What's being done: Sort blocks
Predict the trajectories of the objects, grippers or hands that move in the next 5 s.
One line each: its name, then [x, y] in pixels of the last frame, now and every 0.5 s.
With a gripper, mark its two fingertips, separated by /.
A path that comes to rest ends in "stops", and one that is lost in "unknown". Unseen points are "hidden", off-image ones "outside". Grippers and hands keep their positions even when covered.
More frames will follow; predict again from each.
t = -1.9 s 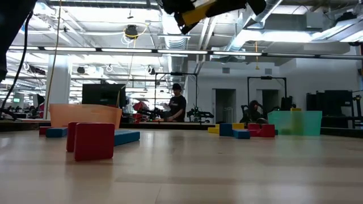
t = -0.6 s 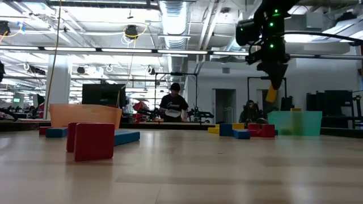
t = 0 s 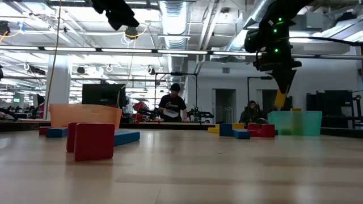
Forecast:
yellow rectangular block: [281, 97] [293, 109] [294, 116] [296, 122] stops
blue rectangular block: [241, 134] [241, 134] [241, 134] [241, 134] [241, 134] [241, 134] [241, 134] [241, 134] [242, 132] [218, 104] [178, 24]
red arch block: [261, 130] [261, 130] [261, 130] [261, 130] [261, 130] [261, 130] [261, 130] [261, 130] [269, 131] stops
robot's left gripper: [137, 25]/[133, 17] [135, 31]/[127, 22] [129, 25]/[118, 13] [126, 37]/[110, 25] [142, 61]/[126, 52] [140, 78]/[121, 69] [143, 77]/[124, 67] [143, 76]/[125, 66] [145, 74]/[126, 64] [150, 80]/[136, 75] [165, 10]/[159, 4]
robot's right gripper: [285, 94]/[286, 93] [296, 105]/[298, 104] [290, 105]/[293, 104] [285, 95]/[289, 94] [260, 89]/[259, 90] [243, 97]/[240, 98] [246, 102]/[235, 102] [255, 138]/[236, 132] [247, 138]/[240, 135] [220, 115]/[217, 114] [171, 16]/[168, 18]

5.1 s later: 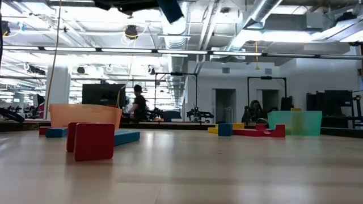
robot's left gripper: [162, 3]/outside outside outside outside outside [5, 6]/outside outside outside outside outside outside
robot's right gripper: outside outside outside outside outside outside [137, 2]/[140, 36] [103, 45]/[120, 68] [103, 79]/[121, 94] [109, 83]/[125, 96] [155, 63]/[165, 79]

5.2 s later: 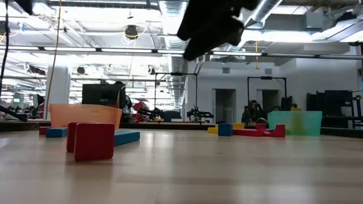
red arch block: [91, 141] [91, 141] [92, 141] [96, 141] [110, 140] [123, 139] [135, 138] [145, 137] [148, 137] [148, 137] [146, 132]
robot's left gripper: [30, 11]/outside [73, 81]/[33, 85] [97, 123]/[55, 131] [119, 130]/[92, 137] [169, 108]/[159, 111] [148, 103]/[141, 106] [102, 105]/[92, 107] [96, 107]/[85, 109] [95, 107]/[84, 109] [93, 108]/[82, 109] [97, 106]/[86, 109]
robot's right gripper: [178, 41]/[185, 60] [196, 45]/[199, 65] [181, 29]/[186, 55] [182, 41]/[187, 66] [185, 38]/[190, 66] [155, 91]/[169, 105] [134, 122]/[150, 129] [156, 123]/[166, 127] [153, 105]/[168, 115] [151, 138]/[170, 140] [157, 140]/[168, 140]

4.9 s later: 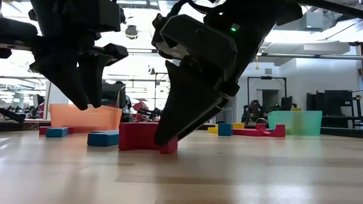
red arch block: [148, 137] [137, 111] hidden hidden hidden hidden hidden hidden [135, 1] [105, 50] [97, 76]
robot's left gripper: [96, 106]/[86, 109] [97, 91]/[78, 94] outside outside outside outside outside outside outside [101, 41]/[97, 45] [93, 67]/[91, 69]
robot's right gripper: [158, 141]/[170, 141] [148, 119]/[155, 122] outside/[146, 9] outside outside outside outside outside outside [203, 10]/[206, 32] outside/[232, 25]

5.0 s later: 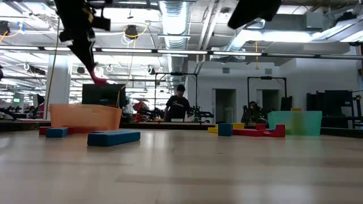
red arch block: [97, 76] [91, 99] [89, 114] [90, 125] stops
robot's left gripper: [93, 67]/[91, 69] [86, 95]/[85, 96] [82, 102]/[79, 103] [87, 95]/[84, 96] [98, 68]/[92, 62] [114, 28]/[92, 13] [118, 54]/[90, 43] [132, 48]/[97, 39] [120, 51]/[73, 47] [116, 56]/[65, 54] [120, 49]/[70, 46]
robot's right gripper: outside/[232, 25] outside/[271, 8] outside/[276, 4] outside/[294, 2] outside outside outside outside outside outside outside

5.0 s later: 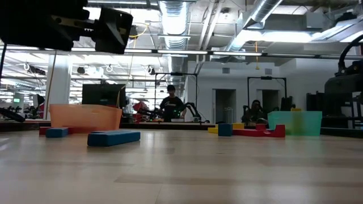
blue rectangular block: hidden [355, 135] [305, 110] [217, 54] [191, 26] [186, 19] [177, 18] [168, 22] hidden hidden hidden
robot's left gripper: [120, 49]/[70, 46] [128, 49]/[85, 48] [142, 62]/[111, 58] [166, 54]/[156, 44] [167, 55]/[163, 46] [173, 23]/[178, 12] [175, 20]/[181, 7] [175, 30]/[181, 22] [174, 31]/[176, 29] [115, 27]/[112, 26] outside
robot's right gripper: outside outside [287, 110]/[295, 112] [204, 50]/[210, 55] [182, 20]/[187, 25] [177, 6]/[182, 11] [174, 6]/[179, 12] [159, 10]/[164, 15] [160, 13]/[167, 19] outside/[192, 9] [220, 24]/[224, 33]

